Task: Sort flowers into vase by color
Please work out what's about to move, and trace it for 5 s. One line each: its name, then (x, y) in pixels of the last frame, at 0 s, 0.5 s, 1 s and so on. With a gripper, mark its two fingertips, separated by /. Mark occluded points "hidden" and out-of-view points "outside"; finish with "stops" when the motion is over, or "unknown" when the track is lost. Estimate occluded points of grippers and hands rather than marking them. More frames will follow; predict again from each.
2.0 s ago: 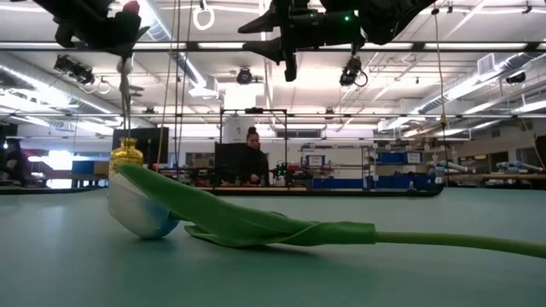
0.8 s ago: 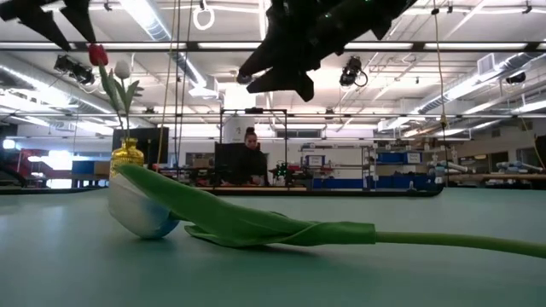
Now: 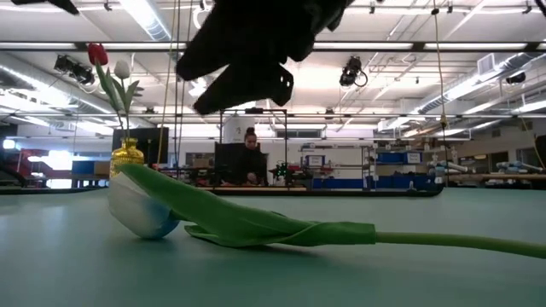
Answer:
blue and white tulip: (277, 223) (277, 223) (281, 189) (276, 131) (219, 69) (176, 20) (193, 25) (206, 25) (189, 40) (154, 50) (135, 49)
robot's left gripper: (79, 19)/outside outside outside outside outside outside (203, 15)/outside (219, 7)/(220, 4) (188, 30)/(188, 30) (163, 43)/(163, 43) (138, 31)/(139, 31)
robot's right gripper: (192, 82)/(206, 115) (297, 184)/(308, 204) (342, 256)/(346, 254) (223, 121)/(224, 122) (176, 19)/(177, 20) outside (202, 10)/(202, 11) (211, 14)/(211, 14) (217, 19)/(219, 33) (217, 31)/(220, 49) (220, 44)/(226, 59)

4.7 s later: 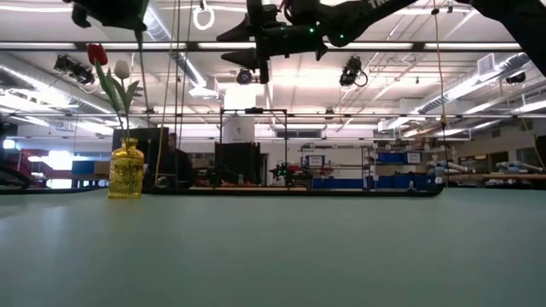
blue and white tulip: (140, 44) (132, 53) (127, 59) (127, 61) (127, 61) (127, 65) (123, 82) (118, 94) stops
robot's left gripper: (148, 30)/(148, 30) (134, 39)/(134, 39) (135, 37)/(135, 37) (134, 45)/(135, 45) (133, 23)/(134, 23) (137, 48)/(138, 48) (128, 63)/(135, 61) (97, 61)/(120, 55) (77, 56)/(105, 45) (46, 68)/(85, 57) outside/(22, 101)
robot's right gripper: (217, 37)/(222, 55) (223, 46)/(229, 61) (223, 46)/(229, 61) (220, 44)/(226, 59) (220, 44)/(227, 60) (221, 46)/(228, 61) (220, 48)/(227, 64) (210, 51)/(219, 70) (207, 63)/(217, 84) (208, 68)/(219, 89) (217, 82)/(229, 101)

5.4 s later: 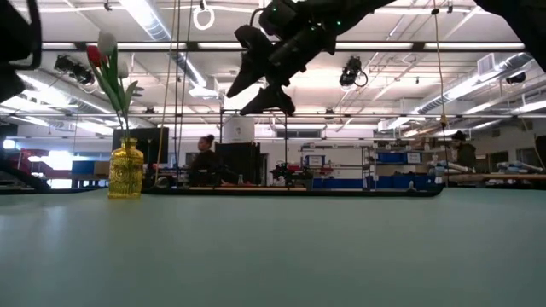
red tulip: hidden hidden hidden hidden (84, 116) (99, 98) (123, 67) (143, 45) (139, 59) (136, 67) (134, 70)
robot's left gripper: outside outside outside outside outside (162, 84)/(162, 83) (165, 72)/(166, 72) (141, 32)/(141, 32) (141, 51)/(141, 51) (136, 57)/(137, 57) (135, 59)/(135, 59)

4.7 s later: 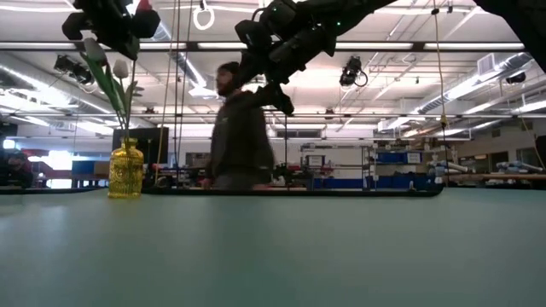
red tulip: (135, 68) (134, 72) (135, 82) (135, 89) (139, 100) stops
robot's left gripper: (136, 58)/(136, 58) (135, 59)/(135, 59) (136, 68)/(137, 68) (131, 79)/(140, 78) (111, 49)/(130, 46) outside outside outside (187, 36)/(187, 36) (168, 55)/(168, 55) (136, 36)/(136, 36)
robot's right gripper: (227, 90)/(238, 109) (227, 90)/(238, 109) (226, 90)/(237, 108) (228, 91)/(239, 109) (224, 84)/(234, 103) (230, 54)/(236, 73) outside outside (361, 12)/(361, 13) (377, 39)/(377, 39) (397, 42)/(397, 42)

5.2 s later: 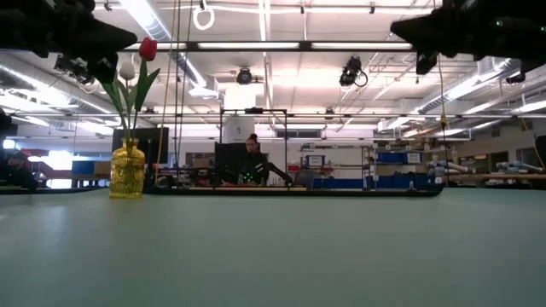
robot's left gripper: (134, 39)/(134, 39) (127, 38)/(127, 38) (126, 47)/(125, 47) (140, 63)/(139, 63) (144, 74)/(144, 74) stops
robot's right gripper: (390, 31)/(390, 31) (411, 27)/(411, 27) (432, 46)/(432, 46) (437, 55)/(437, 55) (435, 56)/(435, 56) (436, 55)/(436, 55) stops

